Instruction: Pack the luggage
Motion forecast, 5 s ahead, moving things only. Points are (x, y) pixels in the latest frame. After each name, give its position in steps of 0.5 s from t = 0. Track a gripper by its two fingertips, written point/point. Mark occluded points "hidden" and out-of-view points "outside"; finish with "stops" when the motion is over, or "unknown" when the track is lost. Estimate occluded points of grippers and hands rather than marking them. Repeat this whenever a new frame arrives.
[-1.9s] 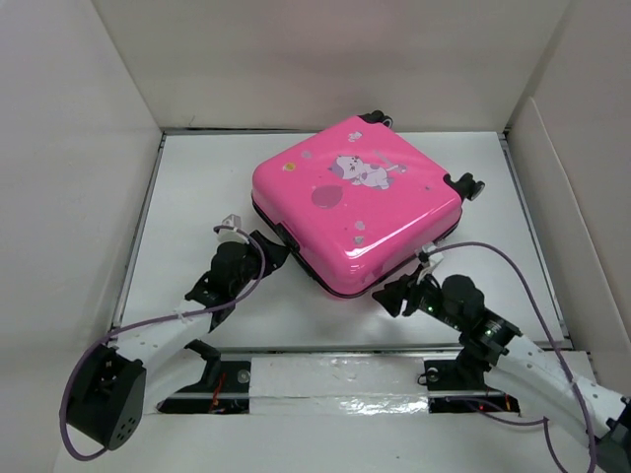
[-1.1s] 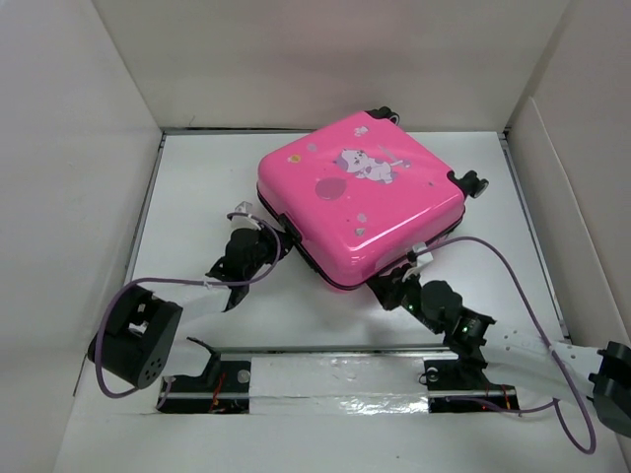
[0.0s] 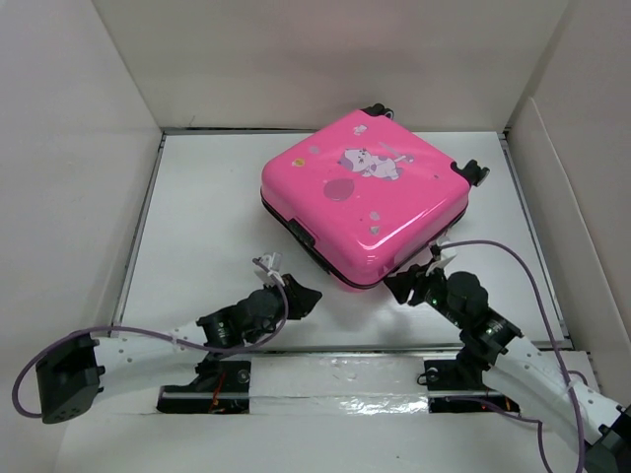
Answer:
pink hard-shell suitcase: (367, 197) (367, 197) (372, 196) (380, 192) (381, 191) (381, 189) (384, 191) (380, 199) (361, 208) (342, 212) (327, 200)
robot's left gripper: (316, 291)/(317, 291) (318, 264)/(322, 264) (326, 255)/(329, 255) (331, 249)/(335, 249) (283, 227)/(296, 223) (293, 225)/(307, 220) (313, 212)/(314, 211) (294, 234)/(296, 233) (273, 260)/(276, 258) (277, 261)/(279, 260) (317, 283)/(319, 283)
robot's right gripper: (383, 278)/(395, 274) (381, 275)/(387, 273) (371, 289)/(371, 289) (359, 285)/(359, 285) (348, 283)/(348, 283) (349, 284)/(349, 284) (346, 281)/(346, 281) (343, 292)/(346, 290) (406, 258)/(408, 257) (430, 228)/(430, 228) (405, 180)/(412, 180)

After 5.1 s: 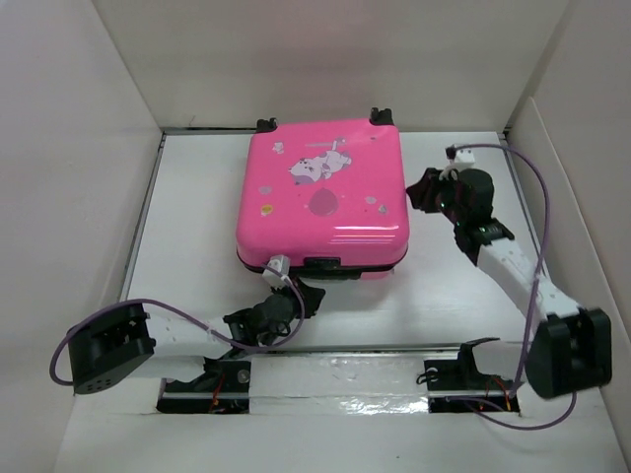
pink hard-shell suitcase: (323, 198) (323, 198) (323, 198) (322, 195) (320, 192) (337, 184) (338, 183) (338, 183) (342, 182) (351, 184) (362, 192)
robot's left gripper: (321, 288)/(321, 288) (321, 277)/(321, 277) (307, 272)/(316, 270) (304, 275)/(313, 273) (307, 275)/(317, 272) (329, 264)/(340, 263) (301, 266)/(314, 260) (298, 253)/(308, 246) (304, 242)/(307, 240) (311, 244)/(314, 242) (319, 247)/(322, 246)
robot's right gripper: (406, 188)/(418, 188) (398, 269)/(404, 267) (382, 279)/(392, 275) (382, 267)/(387, 265) (379, 269)/(379, 269) (381, 271)/(381, 271) (379, 270)/(379, 270) (379, 271)/(379, 271) (373, 272)/(373, 272) (340, 260)/(340, 260) (319, 252)/(319, 252)

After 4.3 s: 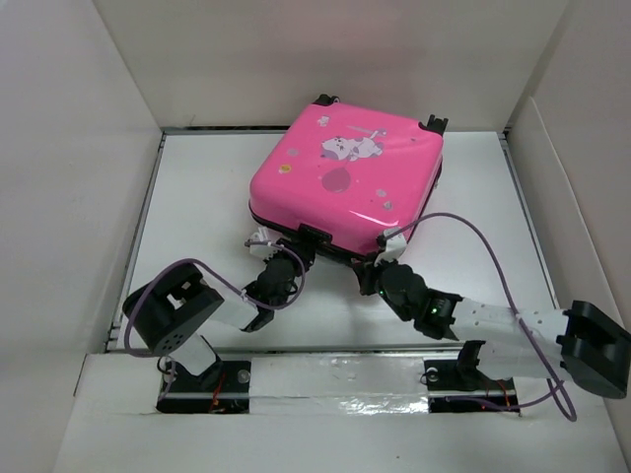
pink hard-shell suitcase: (347, 180) (358, 189) (369, 198) (379, 205) (379, 205) (379, 205) (376, 205) (365, 206) (352, 207) stops
robot's left gripper: (308, 243)/(311, 241) (317, 247)/(320, 245) (319, 256)/(333, 252) (310, 276)/(316, 276) (264, 270)/(274, 265) (264, 235)/(273, 228) (271, 235)/(281, 228) (275, 265)/(286, 260) (266, 266)/(281, 259) (233, 193)/(249, 174) (237, 191)/(250, 168)
robot's right gripper: (352, 265)/(352, 265) (324, 253)/(324, 253) (328, 255)/(328, 255) (385, 275)/(385, 275) (396, 263)/(400, 262) (472, 198)/(472, 198) (457, 185)/(466, 189) (408, 158)/(419, 158) (396, 141)/(418, 143) (423, 158)/(425, 158) (391, 224)/(411, 211)

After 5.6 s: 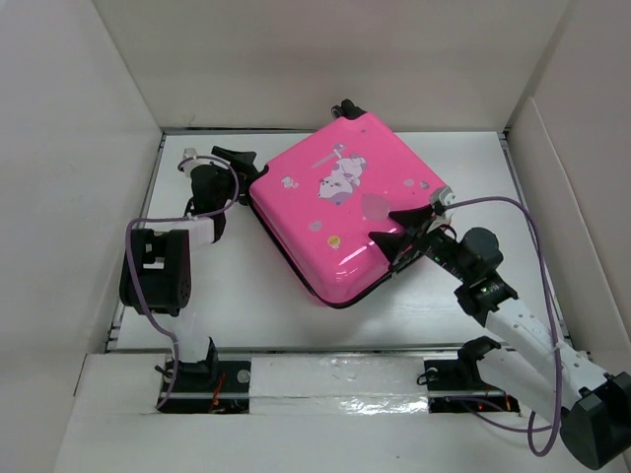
robot's left gripper: (244, 175)/(253, 154) (238, 166)/(242, 157) (235, 162)/(244, 142) (245, 171)/(255, 150) (252, 169)/(258, 149) (252, 172)/(255, 152) (246, 154)/(250, 135) (242, 146)/(246, 129) (241, 160)/(246, 142) (245, 158)/(251, 138) (210, 137)/(214, 127)
robot's right gripper: (368, 234)/(387, 215) (365, 235)/(384, 215) (364, 235)/(383, 215) (362, 235)/(380, 214) (360, 235)/(378, 215) (357, 236)/(376, 215) (356, 238)/(375, 216) (355, 238)/(375, 215) (357, 239)/(376, 217) (355, 240)/(373, 220) (395, 258)/(395, 258)

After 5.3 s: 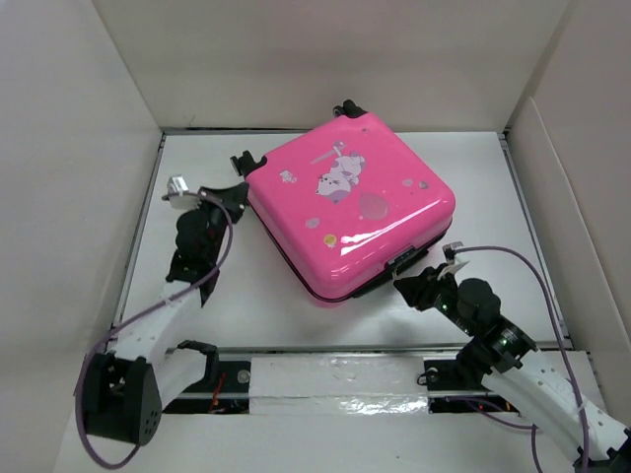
pink hard-shell suitcase: (347, 205) (347, 205) (347, 205) (347, 205) (356, 199) (369, 191) (378, 186) (378, 188) (378, 188) (378, 188) (372, 189)
robot's left gripper: (243, 183)/(243, 183) (283, 270)/(283, 270) (294, 279)/(294, 279) (304, 288)/(304, 288) (326, 282)/(326, 282) (346, 273)/(350, 274) (271, 218)/(292, 210) (265, 164)/(286, 145) (265, 155)/(279, 141) (270, 157)/(284, 139) (272, 154)/(280, 141)
robot's right gripper: (393, 280)/(401, 278) (389, 277)/(397, 275) (391, 272)/(399, 270) (389, 270)/(389, 270) (364, 299)/(364, 299) (351, 282)/(351, 282) (355, 285)/(355, 285) stops

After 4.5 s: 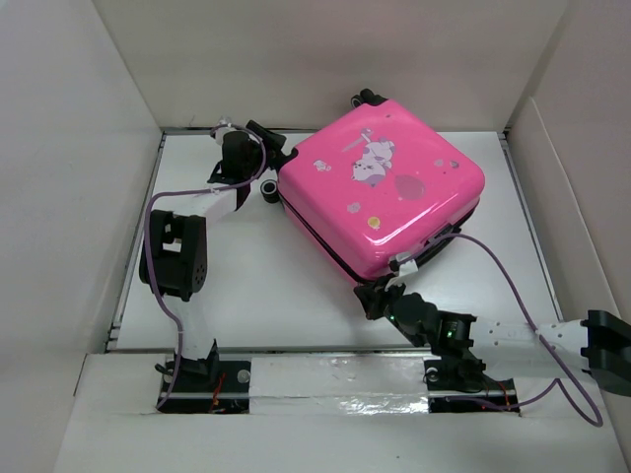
pink hard-shell suitcase: (379, 188) (373, 189) (366, 189) (365, 191) (385, 189) (401, 191) (405, 195) (405, 195) (405, 194) (403, 190) (367, 181)
robot's left gripper: (270, 157)/(284, 139) (272, 153)/(280, 140) (244, 191)/(251, 179) (271, 231)/(277, 227) (298, 227)/(305, 225) (315, 218)/(339, 214) (268, 176)/(295, 171) (286, 155)/(310, 165) (297, 162)/(310, 170) (285, 176)/(303, 178) (272, 219)/(283, 217)
robot's right gripper: (354, 289)/(354, 289) (355, 289)/(355, 289) (385, 282)/(385, 282) (366, 267)/(366, 267) (323, 276)/(323, 276) (380, 284)/(380, 284) (386, 291)/(386, 291) (386, 291)/(386, 291) (386, 291)/(386, 291) (397, 279)/(397, 279) (412, 252)/(412, 252)

